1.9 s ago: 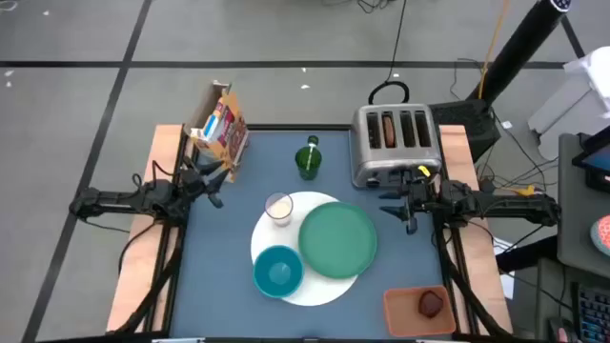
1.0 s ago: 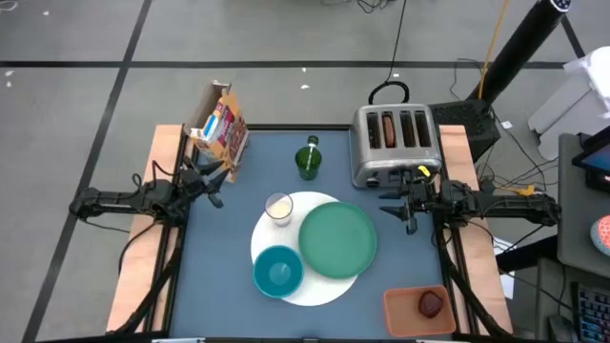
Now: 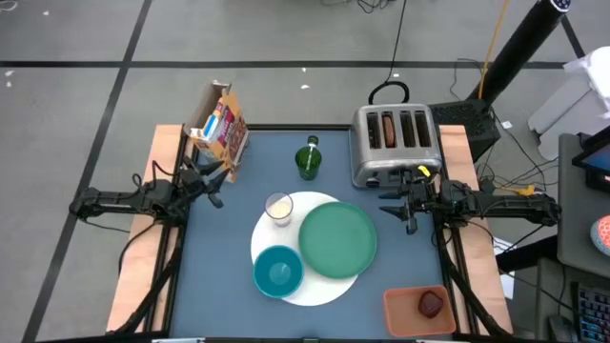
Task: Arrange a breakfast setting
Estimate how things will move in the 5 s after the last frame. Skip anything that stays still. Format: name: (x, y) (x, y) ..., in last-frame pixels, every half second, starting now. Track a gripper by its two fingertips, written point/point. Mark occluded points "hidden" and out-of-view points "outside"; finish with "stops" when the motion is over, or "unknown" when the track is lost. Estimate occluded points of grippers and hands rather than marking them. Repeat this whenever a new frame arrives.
robot's left gripper: (224, 162)/(229, 169) (224, 162)/(229, 169) (219, 157)/(227, 164) (234, 170)/(237, 179) (229, 158)/(231, 168) (212, 128)/(222, 138) (205, 109)/(221, 118) (207, 115)/(223, 123) (207, 122)/(222, 129) (209, 130)/(225, 138) (210, 132)/(222, 138)

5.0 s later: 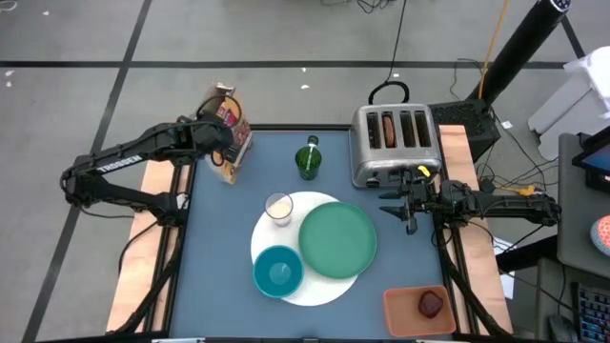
orange cereal box: (225, 135) (227, 133) (229, 131) (240, 116) (248, 112) (256, 110) (267, 110) (289, 119) (311, 132) (326, 146) (337, 154)
robot's left gripper: (210, 132)/(222, 138) (215, 134)/(217, 135) (219, 127)/(219, 127) (222, 115)/(222, 115) (239, 117)/(239, 117) (241, 116)/(241, 116) (245, 112)/(245, 112) (261, 123)/(261, 123) (275, 141)/(275, 141) (288, 155)/(288, 155) (298, 161)/(298, 161)
robot's right gripper: (378, 208)/(378, 199) (378, 208)/(378, 199) (378, 208)/(378, 199) (388, 198)/(386, 188) (395, 200)/(391, 188) (403, 198)/(398, 185) (403, 199)/(397, 185) (393, 195)/(389, 183) (381, 193)/(379, 181) stops

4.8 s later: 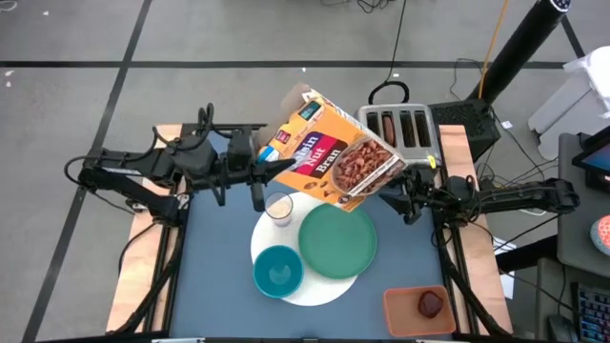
orange cereal box: (333, 152) (343, 157) (354, 162) (361, 164) (362, 165) (363, 166) (363, 166) (362, 168) (350, 173) (341, 195) (339, 211)
robot's left gripper: (294, 159)/(294, 159) (306, 163)/(306, 163) (317, 169)/(317, 169) (327, 174)/(327, 174) (327, 174)/(328, 174) (327, 174)/(328, 176) (323, 170)/(326, 181) (297, 170)/(300, 182) (252, 178)/(255, 190) (248, 193)/(250, 203) (250, 201)/(252, 209)
robot's right gripper: (380, 194)/(377, 179) (381, 198)/(376, 178) (383, 205)/(376, 184) (384, 203)/(376, 184) (385, 198)/(379, 184) (384, 197)/(380, 186) (384, 196)/(380, 186) (383, 197)/(380, 186) (378, 194)/(375, 183) (377, 210)/(371, 199) (376, 224)/(371, 213)

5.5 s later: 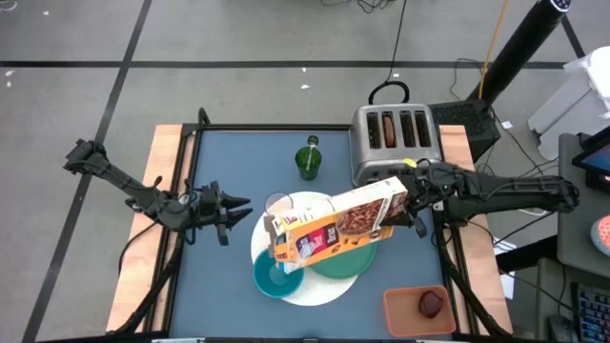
orange cereal box: (336, 222) (336, 223) (331, 231) (331, 230) (328, 228) (326, 229) (326, 229) (323, 230) (321, 231) stops
robot's right gripper: (379, 223)/(374, 212) (381, 222)/(375, 211) (375, 226)/(369, 215) (374, 225)/(369, 214) (375, 223)/(369, 211) (369, 222)/(364, 211) (371, 222)/(366, 211) (369, 220)/(363, 208) (366, 220)/(360, 208) stops

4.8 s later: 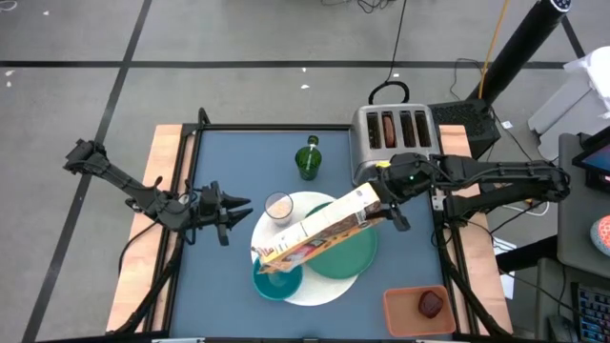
orange cereal box: (318, 230) (317, 230) (318, 229) (318, 227) (316, 222) (313, 216) (311, 213) (312, 213) (318, 221) (324, 228) (322, 235)
robot's left gripper: (250, 201)/(252, 210) (250, 201)/(252, 210) (251, 204)/(252, 212) (251, 237)/(251, 244) (250, 255)/(250, 262) (256, 246)/(256, 254) (265, 230)/(265, 238) (280, 234)/(281, 242) (277, 245)/(279, 252) (274, 256)/(276, 263) (272, 261)/(273, 269)
robot's right gripper: (363, 218)/(358, 206) (364, 220)/(359, 208) (364, 219)/(359, 207) (364, 219)/(359, 207) (361, 217)/(357, 206) (360, 216)/(356, 205) (358, 214)/(354, 202) (358, 215)/(354, 203) (366, 215)/(361, 203) (372, 223)/(366, 211) (371, 231)/(365, 219)

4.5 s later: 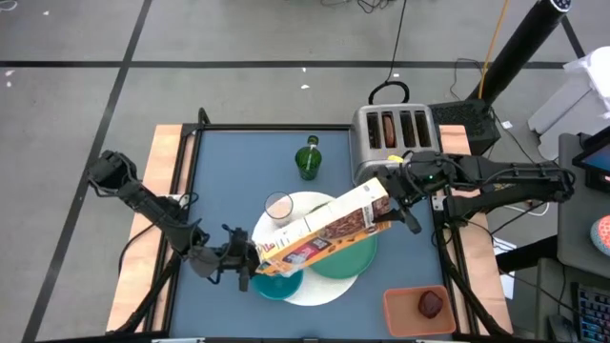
orange cereal box: (324, 228) (322, 235) (320, 242) (316, 245) stops
robot's left gripper: (274, 256)/(276, 263) (272, 261)/(273, 269) (271, 260)/(272, 267) (258, 255)/(258, 263) (249, 243)/(248, 251) stops
robot's right gripper: (372, 223)/(366, 211) (371, 231)/(365, 219) (363, 232)/(357, 219) (366, 229)/(359, 216) (358, 226)/(351, 213) stops

